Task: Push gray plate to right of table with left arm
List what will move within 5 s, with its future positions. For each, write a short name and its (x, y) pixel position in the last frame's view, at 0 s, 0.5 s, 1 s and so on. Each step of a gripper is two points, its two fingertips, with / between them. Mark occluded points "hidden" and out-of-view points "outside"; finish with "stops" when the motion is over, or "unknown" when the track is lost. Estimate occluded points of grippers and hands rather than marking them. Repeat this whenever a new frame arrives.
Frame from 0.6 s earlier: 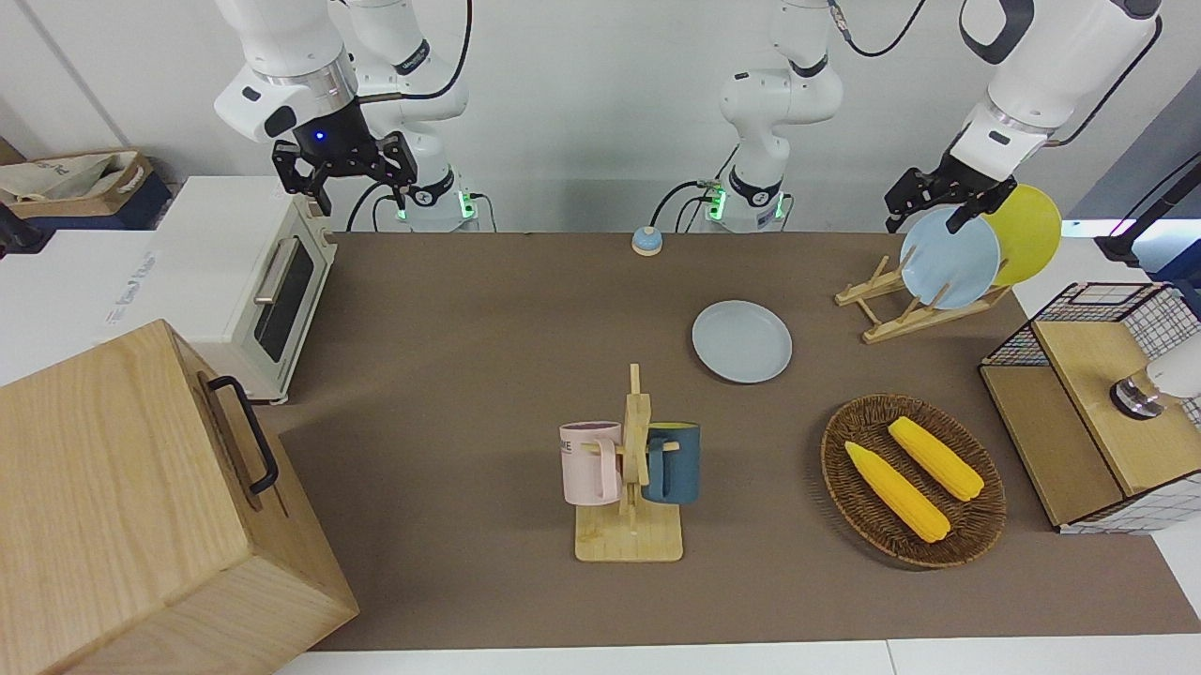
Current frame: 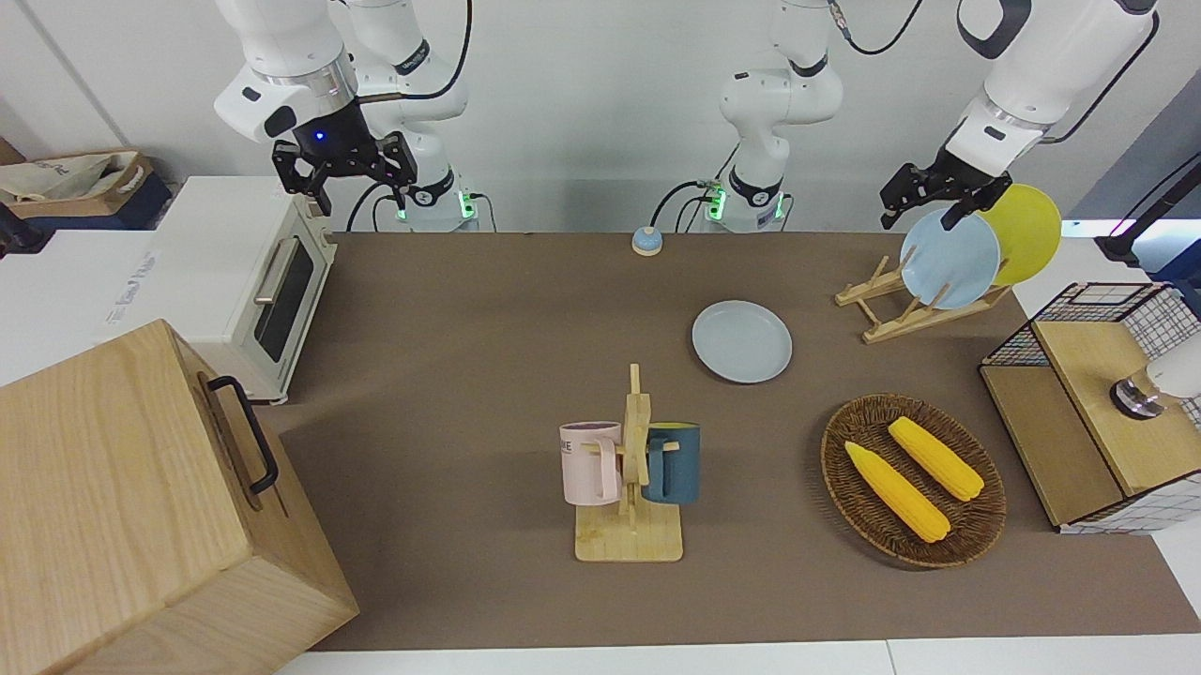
gray plate: (741, 341) (741, 341) (741, 341) (741, 341) (741, 341) (741, 341) (740, 341) (735, 338) (683, 339) (606, 342) (530, 345)
right gripper: (886, 229)/(946, 229) (851, 260)/(908, 260) (817, 292)/(871, 292) (788, 317)/(840, 317) (772, 328)/(819, 328) (764, 333)/(808, 333) (772, 338)/(793, 337) (773, 339)/(784, 337) (723, 339)/(731, 337) (648, 339)/(656, 337) (573, 339)/(581, 337)

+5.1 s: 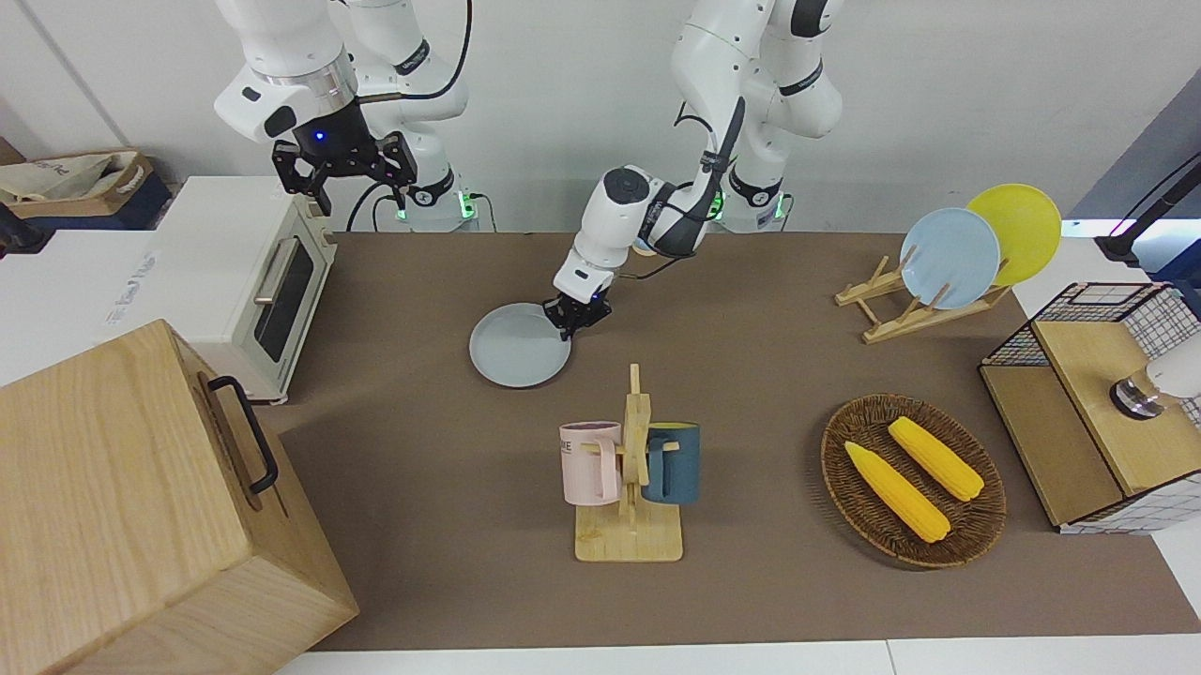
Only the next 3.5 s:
gray plate: (520, 345) (483, 345) (471, 345) stops
right gripper: (563, 339)/(570, 337) (519, 338)/(545, 336) (518, 333)/(561, 330) (542, 326)/(594, 323) (596, 321)/(649, 319) (686, 307)/(742, 307) (792, 289)/(852, 289) (861, 254)/(922, 257)

